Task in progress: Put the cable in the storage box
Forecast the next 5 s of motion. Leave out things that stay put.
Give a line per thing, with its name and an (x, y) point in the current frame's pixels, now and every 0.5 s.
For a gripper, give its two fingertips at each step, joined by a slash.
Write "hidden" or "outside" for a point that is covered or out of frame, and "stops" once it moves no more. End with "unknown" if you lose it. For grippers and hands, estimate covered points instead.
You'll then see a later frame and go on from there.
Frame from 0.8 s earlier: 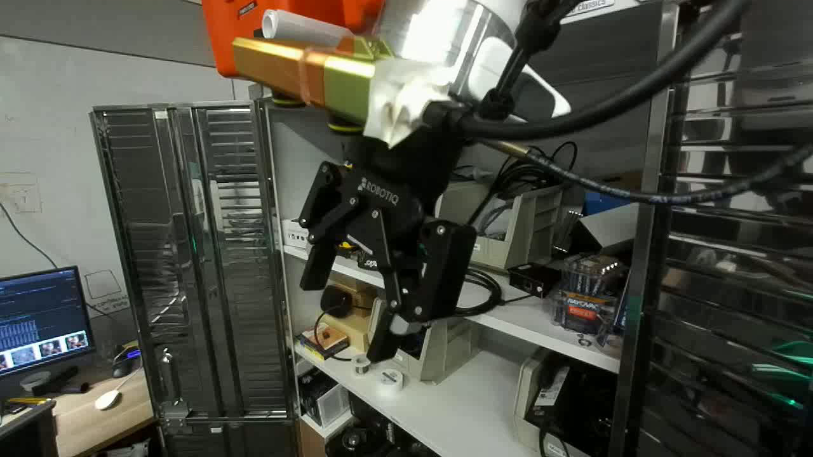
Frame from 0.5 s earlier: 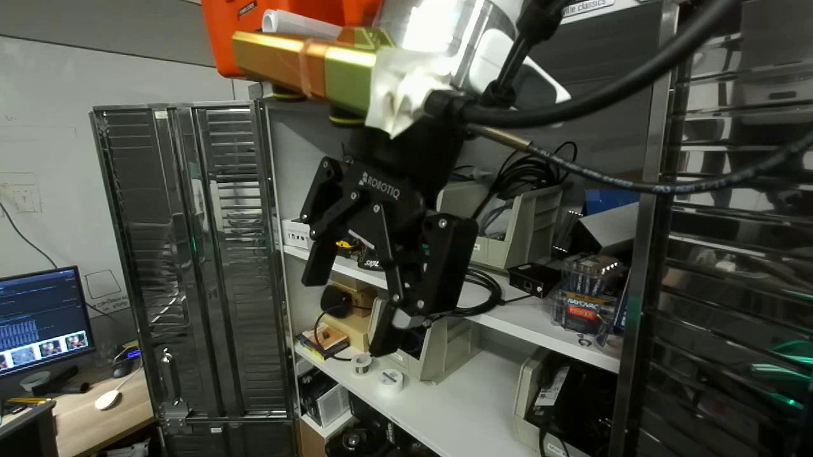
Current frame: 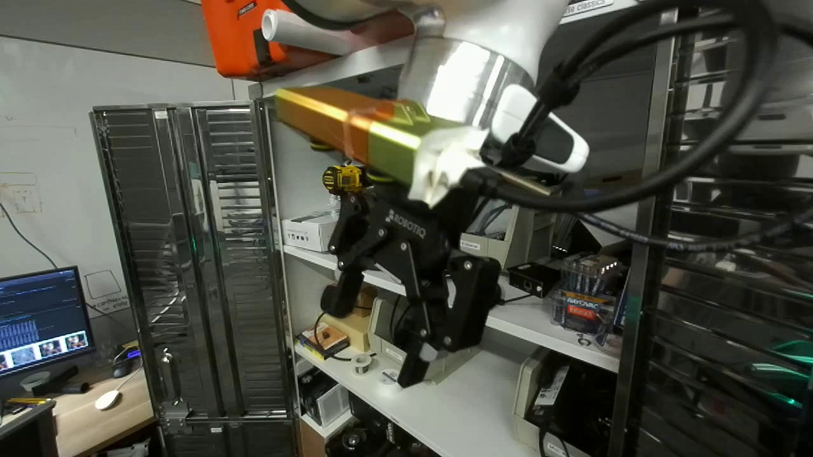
coiled black cable: (465, 289) (465, 289) (465, 289) (465, 289) (464, 289) (463, 289) (461, 287) (458, 278) (448, 256) (436, 223) (455, 194)
gripper: (409, 383)/(344, 318) (446, 370)/(393, 323) (471, 334)/(431, 293) (478, 332)/(443, 293) (474, 326)/(443, 291) (476, 321)/(448, 288) (467, 318)/(456, 304) (471, 311)/(467, 307) (464, 287)/(460, 283) (451, 240)/(447, 236) (462, 215)/(458, 212)

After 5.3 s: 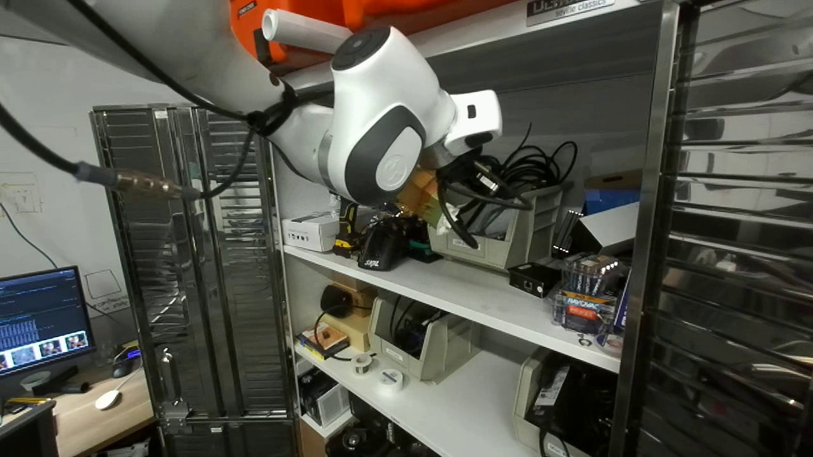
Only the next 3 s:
coiled black cable: (480, 182) (510, 174) (511, 176) (510, 178) (511, 183) stops
gripper: (490, 199)/(485, 196) (509, 189)/(505, 187) (505, 181)/(500, 179) (508, 190)/(485, 179) (475, 206)/(444, 188) (424, 262)/(391, 235) (352, 274)/(315, 239)

